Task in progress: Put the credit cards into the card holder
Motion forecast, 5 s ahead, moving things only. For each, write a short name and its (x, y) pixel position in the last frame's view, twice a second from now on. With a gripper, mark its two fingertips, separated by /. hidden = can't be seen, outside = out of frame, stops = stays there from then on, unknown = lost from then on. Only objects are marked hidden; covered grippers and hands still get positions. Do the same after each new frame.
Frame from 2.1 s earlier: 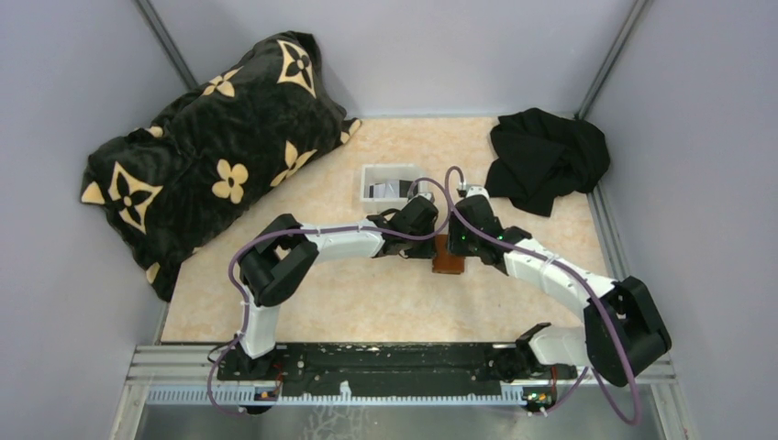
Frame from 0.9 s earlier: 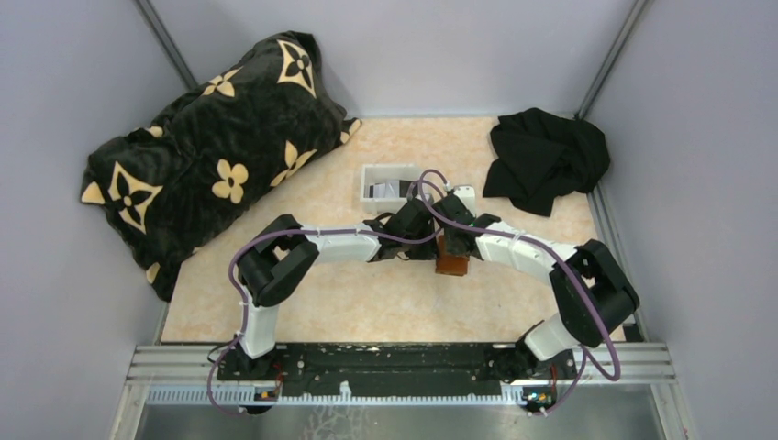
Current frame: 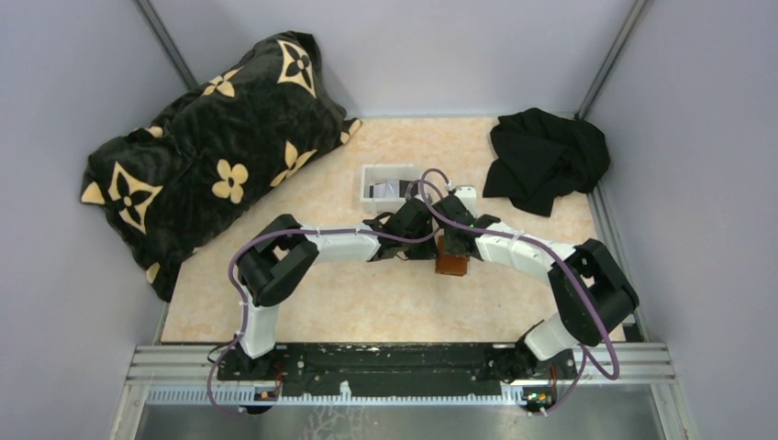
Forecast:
robot's right gripper: (453, 245)/(461, 245) (456, 249)/(464, 249) (459, 250)/(463, 250) (465, 256)/(465, 256) (466, 255)/(473, 255) (465, 256)/(474, 256) (462, 258)/(471, 257) (457, 256)/(466, 255) (459, 253)/(467, 252) (462, 252)/(466, 251) (466, 251)/(467, 251)

